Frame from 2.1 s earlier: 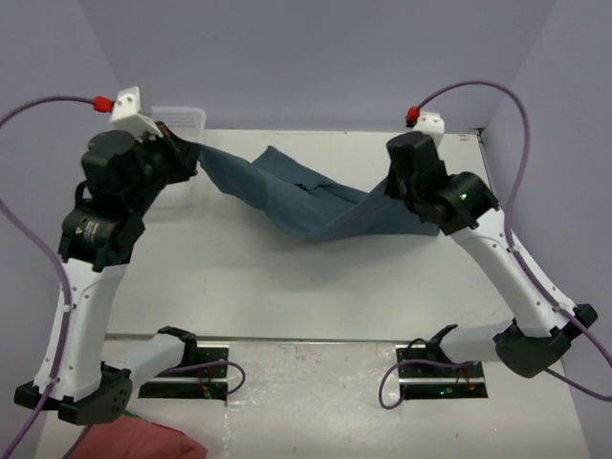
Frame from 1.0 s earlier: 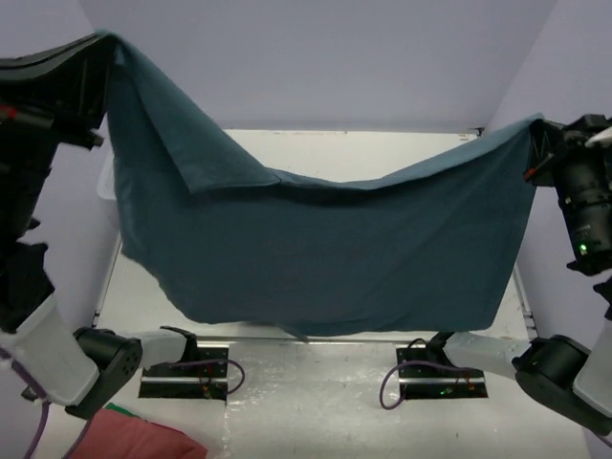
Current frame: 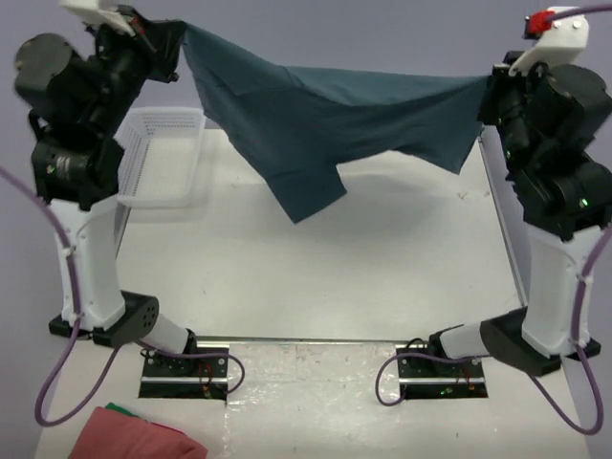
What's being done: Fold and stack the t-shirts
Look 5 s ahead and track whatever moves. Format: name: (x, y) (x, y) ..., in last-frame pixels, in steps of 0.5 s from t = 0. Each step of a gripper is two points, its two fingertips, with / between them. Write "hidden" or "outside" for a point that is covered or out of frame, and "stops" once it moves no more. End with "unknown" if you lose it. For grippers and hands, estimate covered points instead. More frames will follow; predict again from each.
dark teal t-shirt: (323, 120) (310, 188) (329, 196) (332, 105) (323, 106) (337, 171) (338, 134) (328, 107) (333, 146) (315, 152) (340, 191)
robot's left gripper: (180, 19)/(180, 19) (46, 49)/(46, 49) (187, 31)/(187, 31) (179, 12)/(179, 12) outside outside (209, 22)/(209, 22) outside (276, 160)/(276, 160) (145, 29)/(145, 29) outside
robot's right gripper: (495, 73)/(495, 73) outside (480, 2)/(480, 2) (457, 18)/(457, 18) (554, 48)/(554, 48) (537, 3)/(537, 3) (443, 30)/(443, 30) (464, 44)/(464, 44) (433, 162)/(433, 162) (476, 88)/(476, 88) (609, 9)/(609, 9)

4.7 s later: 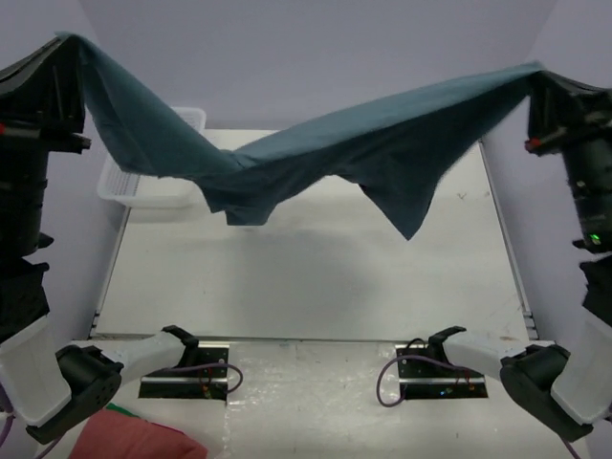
dark teal t-shirt: (306, 148) (355, 210) (340, 134) (321, 86) (299, 138) (334, 176) (355, 190) (315, 123) (279, 147) (299, 241) (323, 272)
robot's left gripper: (80, 27)/(80, 27) outside (205, 11)/(205, 11) outside (247, 2)/(247, 2) outside (228, 8)/(228, 8) (209, 20)/(209, 20) outside (212, 54)/(212, 54) (266, 172)/(266, 172)
robot's right gripper: (534, 60)/(534, 60) outside (478, 34)/(478, 34) (484, 46)/(484, 46) (460, 64)/(460, 64) outside (447, 46)/(447, 46) (455, 50)/(455, 50) (545, 75)/(545, 75) (434, 126)/(434, 126) (424, 192)/(424, 192)

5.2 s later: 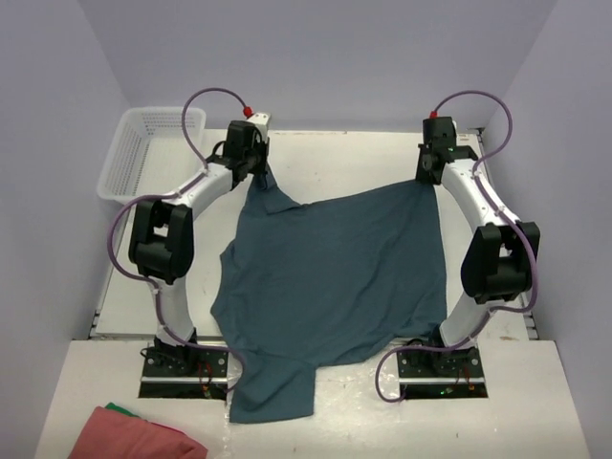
dark teal t-shirt: (330, 282) (335, 247) (337, 239) (337, 239) (338, 240) (338, 241) (339, 243) (339, 246) stops
robot's left gripper: (267, 163)/(267, 163) (274, 110)/(274, 110) (275, 120)/(275, 120) (280, 135)/(280, 135) (280, 127)/(280, 127) (278, 144)/(278, 144) (271, 157)/(271, 157) (260, 154)/(260, 154) (255, 157)/(255, 157) (250, 156)/(250, 156) (248, 156)/(248, 156)
robot's right gripper: (427, 180)/(427, 180) (434, 158)/(434, 158) (440, 155)/(440, 155) (444, 154)/(444, 154) (443, 157)/(443, 157) (441, 174)/(441, 174) (448, 168)/(448, 168) (452, 172)/(452, 172) (453, 173)/(453, 173) (456, 165)/(456, 165) (454, 175)/(454, 175)

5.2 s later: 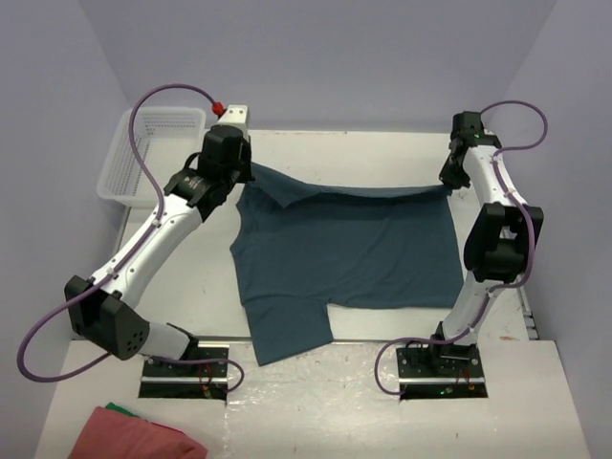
dark teal t-shirt: (339, 251) (339, 263) (339, 263) (339, 263) (339, 263) (337, 261) (331, 256) (326, 252) stops
robot's left gripper: (247, 163)/(247, 163) (256, 223)/(264, 223) (243, 219)/(243, 219) (251, 214)/(251, 214) (258, 203)/(258, 203) (254, 207)/(254, 207) (247, 199)/(247, 199) (242, 196)/(242, 196) stops
robot's right gripper: (451, 187)/(451, 187) (437, 210)/(452, 217) (437, 197)/(438, 197) (416, 193)/(416, 193) (416, 192)/(416, 192) (426, 211)/(426, 211) (426, 208)/(426, 208) (432, 202)/(443, 205) (429, 196)/(437, 199) (426, 195)/(437, 199) (422, 196)/(436, 202)

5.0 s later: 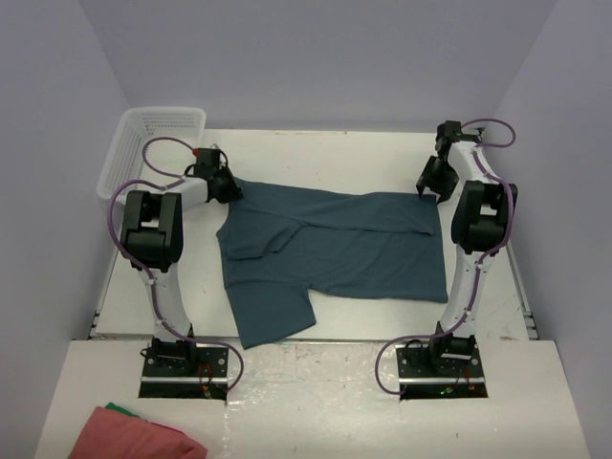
robot's left gripper: (242, 195)/(242, 195) (242, 196)/(242, 196) (242, 196)/(242, 196) (243, 196)/(243, 196) (243, 196)/(243, 196) (243, 196)/(243, 196) (245, 196)/(251, 193) (271, 178)/(271, 178) (252, 199)/(252, 199) (248, 200)/(248, 200) (253, 203)/(253, 203)
robot's right gripper: (422, 196)/(436, 203) (431, 199)/(438, 203) (427, 202)/(435, 207) (430, 200)/(430, 200) (404, 198)/(404, 198) (415, 209)/(415, 209) (404, 186)/(408, 187) (362, 207)/(364, 208) (274, 230)/(281, 229) (272, 243)/(281, 241) (273, 251)/(282, 248)

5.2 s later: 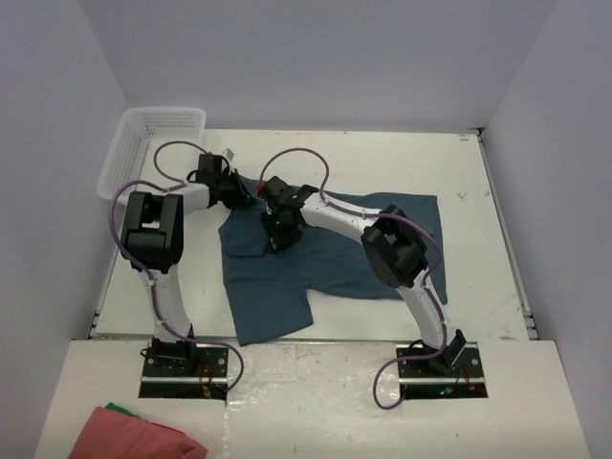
dark teal t-shirt: (326, 251) (326, 251) (328, 251) (326, 251) (322, 251) (322, 249) (319, 242) (310, 229) (304, 223) (300, 219) (300, 219)
robot's left gripper: (255, 202)/(255, 202) (255, 202)/(255, 202) (252, 203)/(252, 203) (249, 204)/(249, 204) (240, 193)/(241, 193) (304, 210)/(304, 210) (313, 204)/(313, 204) (296, 189)/(296, 189) (288, 182)/(291, 181) (302, 154)/(315, 153) (306, 191)/(320, 192)
robot's right gripper: (274, 251)/(282, 248) (281, 248)/(284, 247) (293, 252)/(293, 252) (293, 267)/(299, 264) (321, 246)/(330, 244) (352, 240)/(352, 240) (371, 227)/(371, 227) (381, 225)/(381, 225) (390, 223)/(394, 224) (401, 238)/(412, 246) (406, 246)/(417, 254)

